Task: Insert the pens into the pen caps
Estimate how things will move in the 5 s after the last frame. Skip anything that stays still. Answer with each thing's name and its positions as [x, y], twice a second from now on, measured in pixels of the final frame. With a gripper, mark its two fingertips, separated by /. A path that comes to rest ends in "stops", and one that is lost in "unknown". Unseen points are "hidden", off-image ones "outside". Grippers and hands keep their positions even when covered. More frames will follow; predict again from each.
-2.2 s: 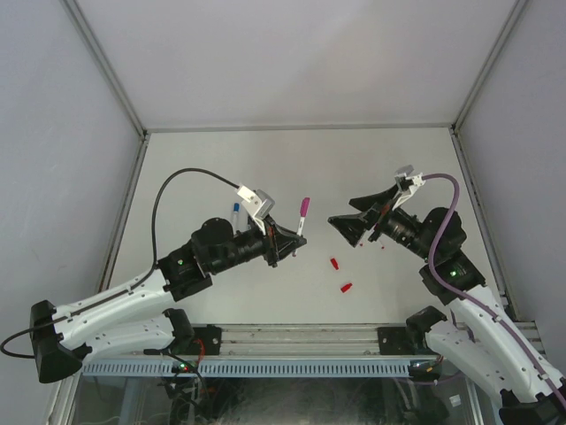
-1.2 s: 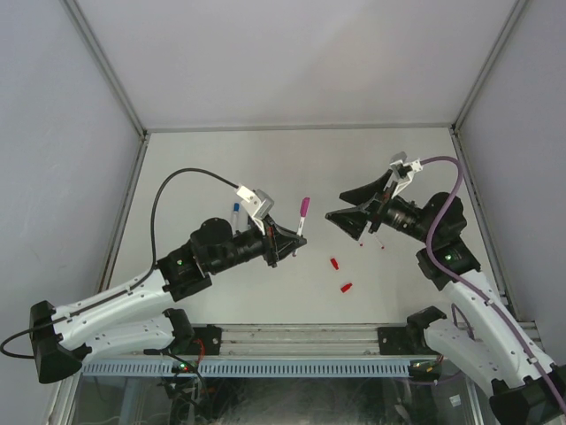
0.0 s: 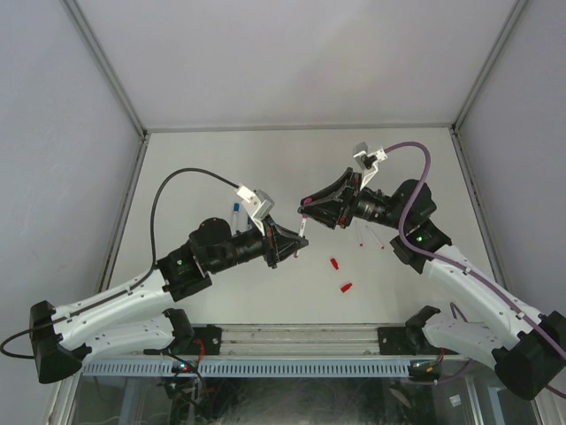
white pen with magenta cap: [302, 228] [296, 233] [290, 241] [287, 251] [286, 254] [286, 256] [285, 259] [287, 259] [289, 260] [288, 270] [288, 260]
robot's left gripper: [306, 240]/[306, 240] [300, 243]/[300, 243] [295, 251]/[295, 251] [292, 261]/[292, 261] [291, 263]/[291, 263] [291, 264]/[291, 264] [291, 268]/[291, 268] [293, 267]/[293, 267] [294, 267]/[294, 267] [289, 278]/[290, 278] [296, 272]/[296, 272]
robot's right gripper: [299, 208]/[300, 203] [291, 213]/[291, 212] [284, 225]/[284, 224] [280, 236]/[280, 235] [277, 240]/[277, 239] [277, 242]/[277, 241] [274, 249]/[275, 248] [278, 247]/[279, 246] [281, 248]/[282, 247] [285, 259]/[285, 258] [292, 249]/[293, 248]

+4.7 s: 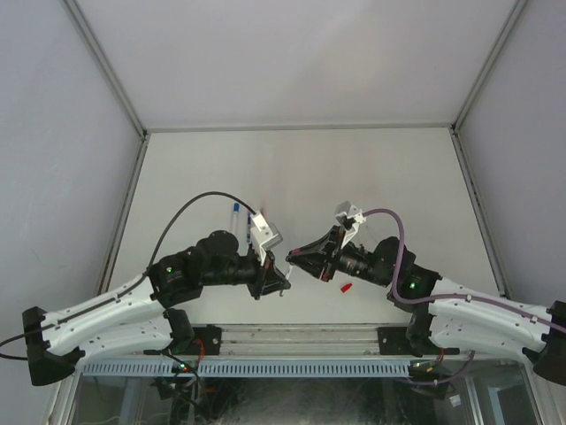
white pen with magenta cap: [289, 273] [287, 248] [284, 227] [274, 224] stops
robot's left gripper: [289, 280]/[289, 281] [296, 250]/[296, 251] [286, 238]/[286, 238] [274, 230]/[275, 230] [276, 229]/[276, 229] [273, 233]/[274, 233] [270, 233]/[272, 234] [268, 231]/[272, 231] [272, 228]/[274, 228] [272, 227]/[277, 226] [265, 222]/[273, 222]
robot's right gripper: [287, 260]/[287, 260] [298, 249]/[303, 241] [315, 254]/[336, 237] [320, 255]/[348, 241] [324, 256]/[352, 245] stops

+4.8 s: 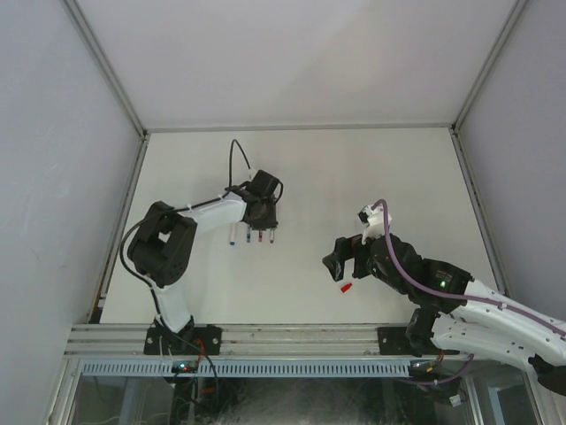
robot's left gripper: [267, 228]/[274, 227] [263, 206]/[272, 206] [240, 201]/[254, 203] [221, 209]/[235, 210] [213, 209]/[230, 210] stops
robot's right gripper: [325, 259]/[353, 249] [334, 246]/[363, 241] [348, 237]/[375, 239] [352, 236]/[380, 238] [355, 233]/[382, 235] [356, 233]/[372, 235] [356, 237]/[365, 237] [355, 238]/[361, 238] [356, 240]/[361, 239] [357, 243]/[360, 243] [360, 243]/[360, 243]

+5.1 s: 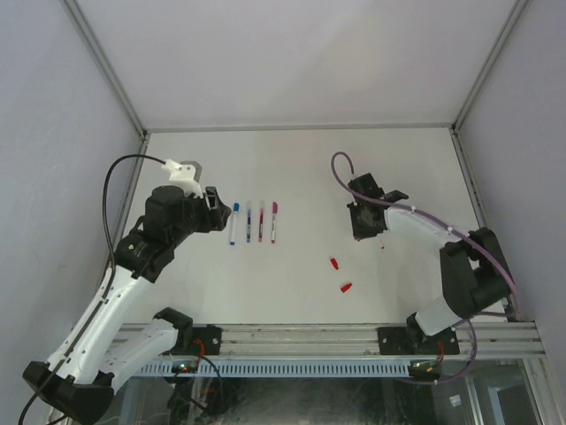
white pen with red tip: [356, 226] [319, 226] [289, 230] [290, 227] [292, 226] [294, 225] [294, 227] [282, 227] [252, 221] stops
robot's left gripper: [209, 209]/[229, 210] [226, 213]/[245, 212] [263, 215]/[279, 219] [281, 218]/[293, 221] [294, 225]/[299, 226] [298, 226]/[301, 227] [299, 229]/[299, 229] [285, 229]/[285, 229] [253, 223]/[253, 223] stops
robot's right gripper: [357, 238]/[358, 238] [320, 239]/[320, 239] [291, 242]/[291, 242] [290, 238]/[290, 238] [292, 237]/[292, 237] [295, 236]/[295, 235] [299, 238]/[301, 237] [331, 245]/[340, 243] [332, 256]/[349, 252] [329, 262]/[340, 258] [329, 265]/[336, 262]

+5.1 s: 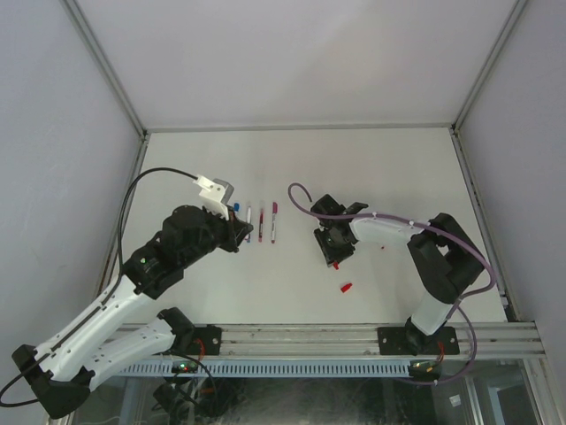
white pen with red tip: [248, 222] [248, 222] [250, 223] [269, 230] [289, 239] [291, 238] [292, 236] [293, 234] [295, 234] stops
red pen cap: [334, 263] [335, 260] [336, 247] [336, 237] [335, 227] [338, 218] [336, 215] [326, 212] [313, 210] [305, 211] [305, 211]
robot's left gripper: [250, 226]/[250, 226] [250, 226]/[250, 226] [252, 227]/[252, 227] [275, 234]/[275, 234] [291, 242]/[291, 242] [294, 241]/[294, 241] [295, 239]/[295, 239] [296, 235]/[296, 235] [298, 236]/[298, 236] stops
robot's right gripper: [330, 265]/[336, 262] [334, 263]/[335, 263] [334, 247]/[335, 247] [332, 233]/[332, 233] [334, 222]/[335, 222] [344, 209]/[344, 209] [343, 211]/[343, 210] [323, 211]/[323, 211] [312, 207]/[312, 207] [304, 209]/[305, 208] [304, 208]/[305, 208]

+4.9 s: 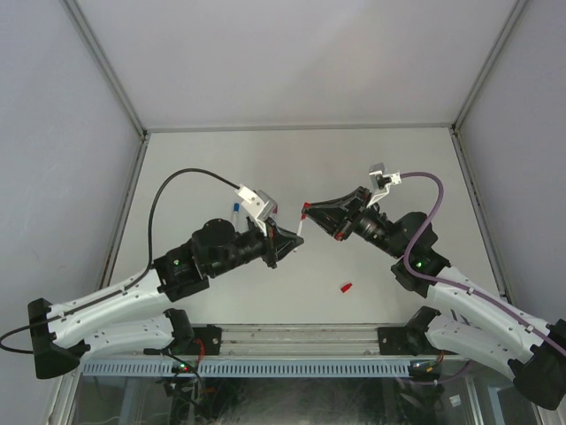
white pen with red tip: [299, 234] [299, 234] [300, 234] [298, 239] [298, 247] [297, 256] [296, 265] [294, 270] [289, 276] [287, 280] [285, 283]
red pen cap: [305, 211] [304, 212] [303, 215] [303, 221] [302, 229] [302, 238] [302, 247] [299, 253] [295, 260] [291, 264] [289, 268]
robot's left gripper: [302, 239]/[302, 239] [302, 239]/[302, 239] [302, 239]/[302, 239] [301, 243]/[301, 243] [299, 249]/[299, 249] [299, 257]/[299, 257] [298, 267]/[298, 267] [296, 272]/[296, 272] [290, 280]/[290, 280] [290, 281]/[290, 281] [287, 286]/[287, 286]
robot's right gripper: [304, 208]/[304, 208] [304, 209]/[304, 209] [302, 214]/[302, 213] [301, 219]/[301, 219] [300, 227]/[300, 227] [299, 238]/[300, 237] [299, 250]/[300, 249] [296, 256]/[297, 255] [291, 265]/[292, 265] [290, 267]/[290, 266] [287, 272]/[287, 272]

